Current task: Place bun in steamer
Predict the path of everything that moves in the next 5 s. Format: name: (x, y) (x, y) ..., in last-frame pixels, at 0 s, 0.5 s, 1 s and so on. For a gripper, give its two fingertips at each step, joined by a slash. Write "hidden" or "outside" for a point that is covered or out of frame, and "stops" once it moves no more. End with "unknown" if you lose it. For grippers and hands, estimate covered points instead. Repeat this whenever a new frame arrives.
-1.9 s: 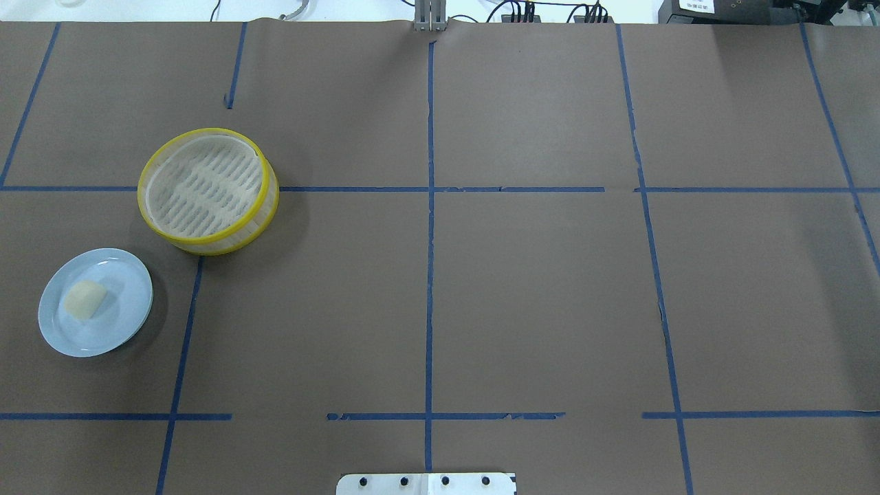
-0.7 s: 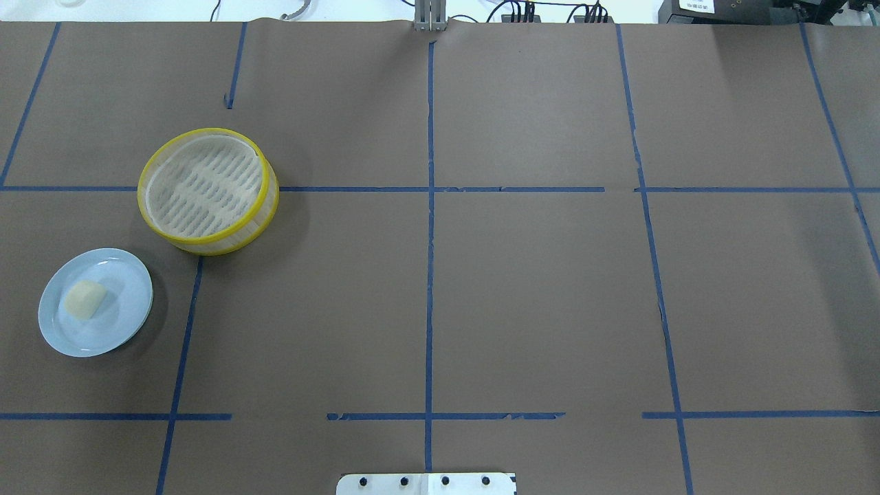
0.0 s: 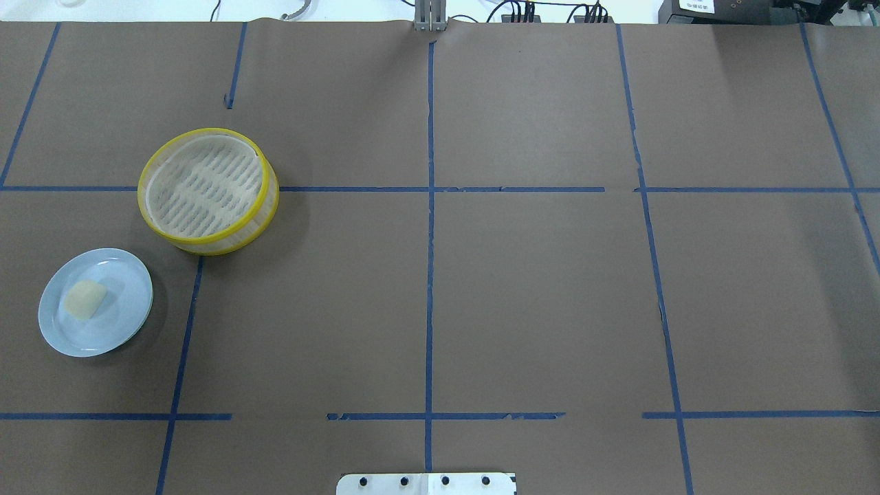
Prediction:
white bun: (85, 298) (85, 298) (85, 298) (85, 298) (85, 298) (85, 298) (85, 298) (90, 298) (118, 259) (149, 216) (177, 183)
robot's left gripper: outside (5, 241)/(51, 251) (49, 269)/(96, 280) (62, 283)/(107, 296) (63, 293)/(106, 306) (70, 296)/(104, 306) (75, 297)/(102, 305) (80, 298)/(100, 303) (85, 261)/(103, 265) (139, 201)/(159, 201) (176, 181)/(195, 179)

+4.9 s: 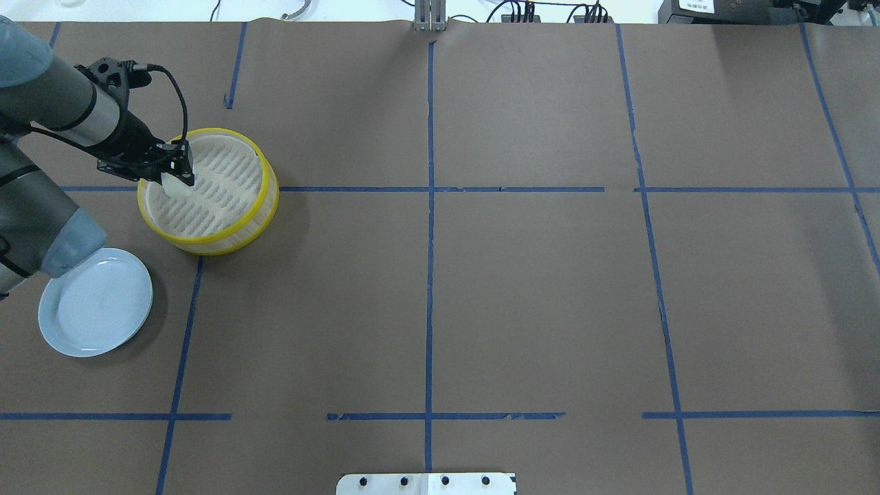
white bun: (173, 182) (192, 187) (203, 194) stops
robot's left gripper: (171, 183)/(190, 181) (189, 183)/(208, 181) (199, 195)/(218, 193) (195, 198)/(220, 195) (158, 167)/(207, 161) (15, 142)/(68, 142) outside outside outside outside outside

